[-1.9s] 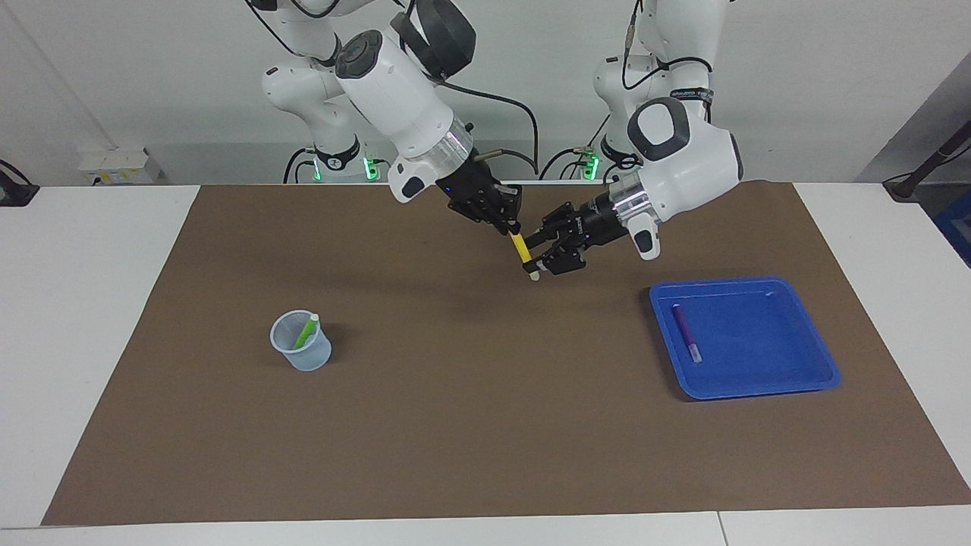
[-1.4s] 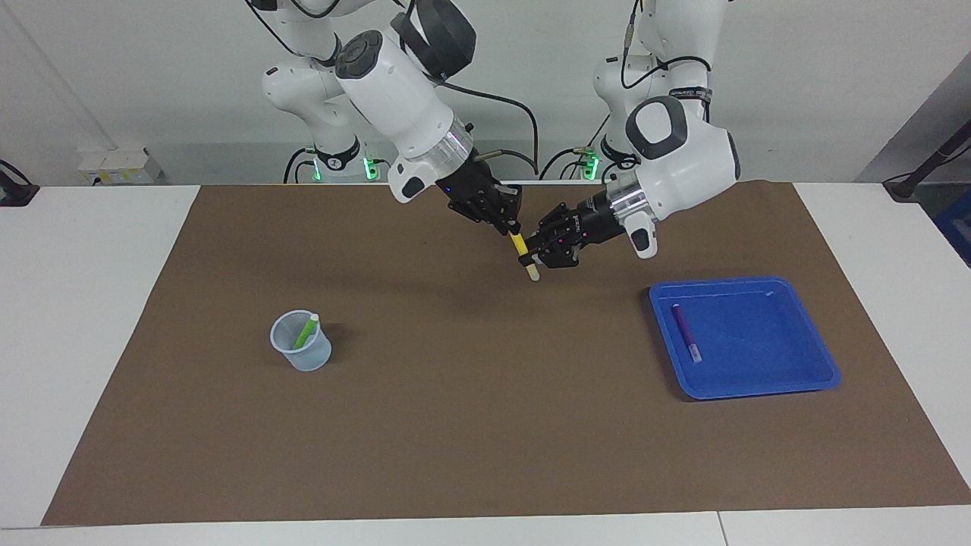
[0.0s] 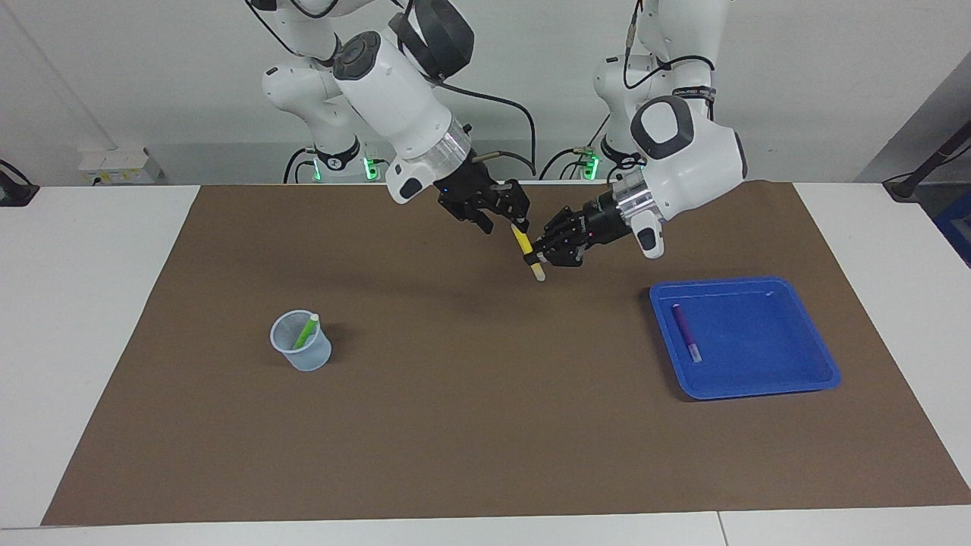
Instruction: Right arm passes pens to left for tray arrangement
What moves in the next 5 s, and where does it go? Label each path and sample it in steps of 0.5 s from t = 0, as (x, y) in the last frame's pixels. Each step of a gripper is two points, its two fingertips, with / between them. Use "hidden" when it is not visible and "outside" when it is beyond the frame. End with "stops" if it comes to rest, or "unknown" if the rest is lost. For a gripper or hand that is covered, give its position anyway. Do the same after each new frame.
yellow pen: (528, 252) (536, 255) (555, 256) (595, 254) (636, 263) (677, 284) (721, 316) (733, 331) stops
robot's left gripper: (527, 262)/(527, 256) (536, 267)/(537, 262) (562, 266)/(566, 263) (587, 260)/(593, 258) (629, 268)/(636, 268) (687, 291)/(694, 291) (724, 328)/(731, 328) (733, 340)/(741, 340) stops
robot's right gripper: (495, 230)/(524, 229) (423, 229)/(469, 225) (329, 235)/(380, 229) (296, 263)/(348, 255) (297, 299)/(347, 290) (302, 307)/(341, 300) (297, 310)/(335, 303) (298, 313)/(328, 307) (300, 315)/(327, 310) (302, 316)/(325, 312) (298, 319)/(319, 315)

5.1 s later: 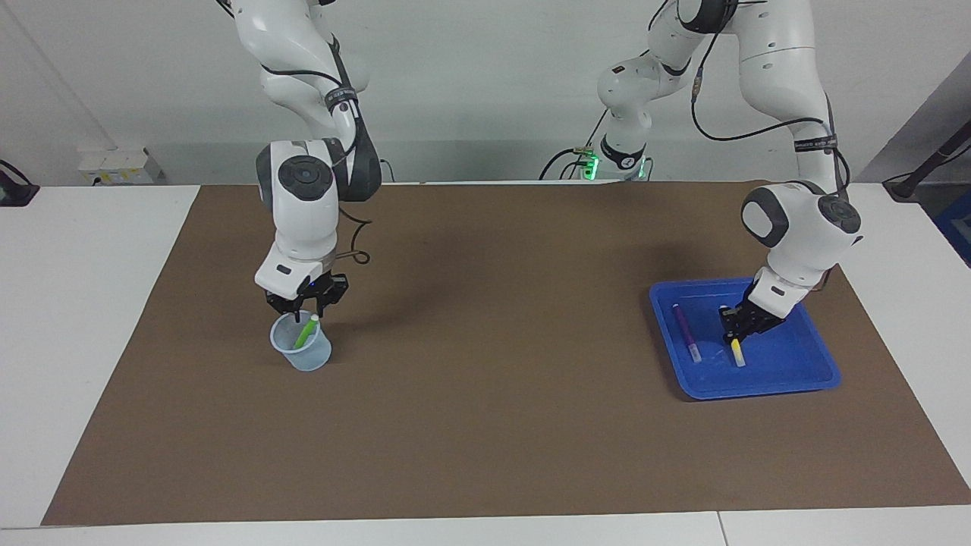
green pen: (305, 335) (305, 335) (305, 335) (303, 335) (302, 327) (299, 317) (287, 282) (298, 251) (367, 238) (419, 248) (514, 254)
robot's left gripper: (730, 343)/(737, 343) (729, 343)/(736, 343) (726, 345)/(739, 344) (716, 341)/(754, 341) (727, 347)/(767, 346) (742, 351)/(785, 351) (728, 338)/(767, 335) (691, 318)/(719, 307) (663, 308)/(682, 289) (634, 301)/(641, 272) (609, 296)/(608, 261)
robot's right gripper: (298, 319)/(319, 315) (300, 321)/(320, 317) (301, 321)/(318, 317) (304, 320)/(314, 318) (303, 321)/(313, 319) (294, 300)/(304, 298) (276, 261)/(287, 259) (296, 219)/(307, 217) (358, 216)/(367, 214) (426, 232)/(434, 232) (501, 233)/(507, 234)

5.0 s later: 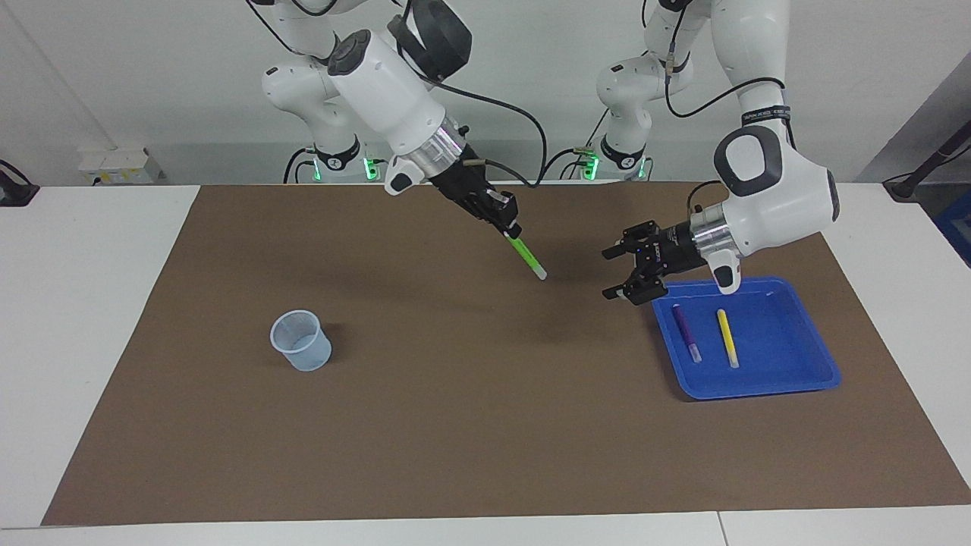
green pen: (525, 255) (547, 255) (549, 258) (549, 259) (549, 259) (549, 259) (552, 260) (572, 267) (602, 277) (640, 293) (706, 314)
robot's left gripper: (608, 296)/(606, 260) (591, 290)/(588, 250) (570, 281)/(570, 244) (553, 281)/(554, 249) (547, 273)/(548, 257) (545, 272)/(545, 265) (546, 272)/(546, 265) (564, 279)/(566, 274) (599, 289)/(604, 286) (636, 309)/(642, 308) (696, 325)/(703, 324)
robot's right gripper: (507, 233)/(514, 234) (534, 234)/(541, 236) (535, 236)/(542, 237) (535, 238)/(542, 240) (535, 238)/(542, 240) (535, 238)/(542, 240) (532, 237)/(545, 241) (492, 239)/(528, 246) (361, 232)/(406, 229) (248, 216)/(301, 212) (205, 203)/(258, 203)

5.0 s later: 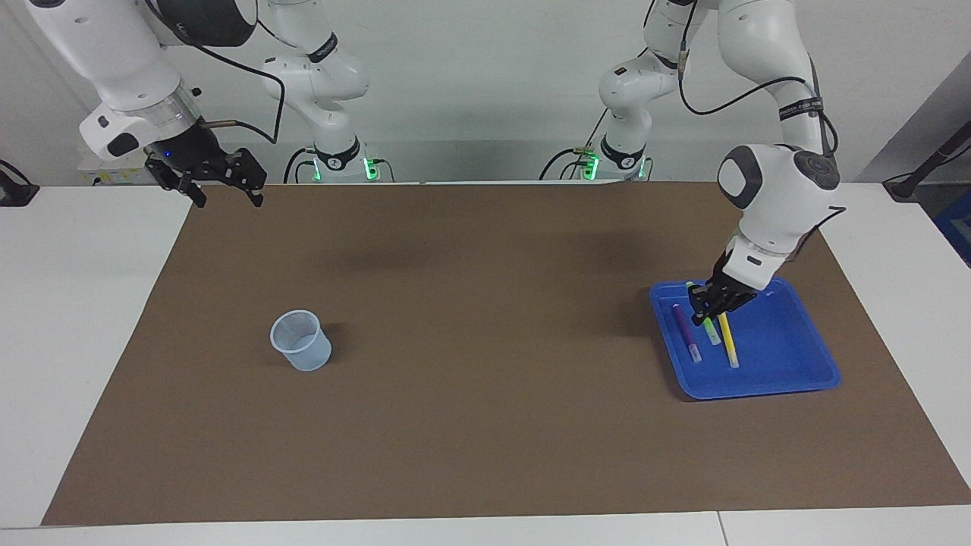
green pen: (704, 314) (746, 319) (766, 327) (774, 328) stops
robot's left gripper: (693, 325)/(700, 324) (739, 328)/(745, 327) (764, 338)/(771, 337) (772, 338)/(779, 337) (774, 340)/(780, 339) (776, 342)/(783, 341) (775, 342)/(784, 341) (772, 343)/(787, 341) (768, 344)/(790, 340) (758, 344)/(797, 337) (759, 336)/(802, 331)
robot's right gripper: (204, 204)/(257, 203) (209, 203)/(262, 200) (210, 206)/(264, 203) (210, 206)/(264, 203) (211, 204)/(265, 201) (208, 197)/(263, 194) (209, 197)/(264, 193) (222, 195)/(277, 190) (218, 192)/(274, 188) stops

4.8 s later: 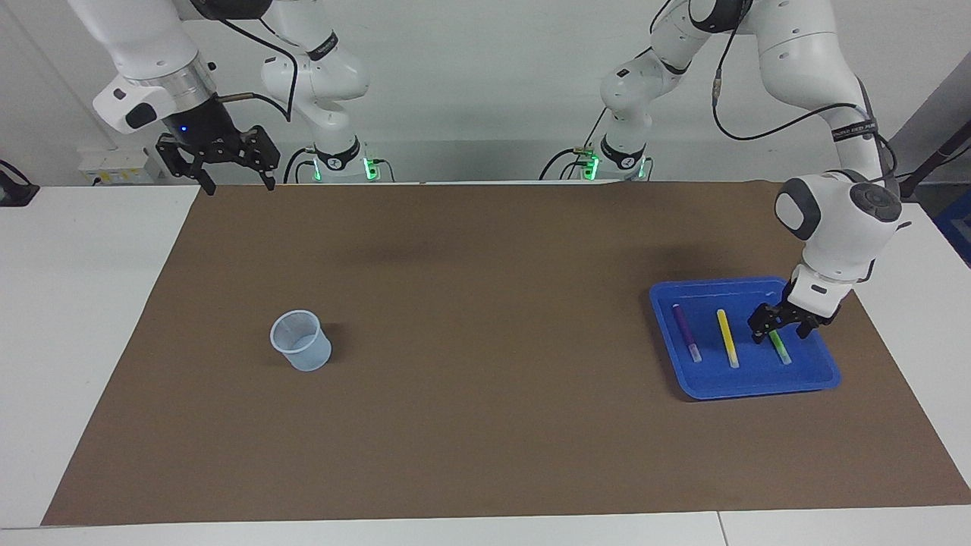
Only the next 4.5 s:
robot's left gripper: (761, 342)/(802, 337) (754, 316)/(800, 311) (740, 272)/(789, 269) (737, 262)/(787, 258) (739, 262)/(790, 258) (730, 263)/(780, 259) (735, 257)/(786, 253) (735, 213)/(787, 208) (731, 203)/(783, 197) (721, 201)/(768, 200)

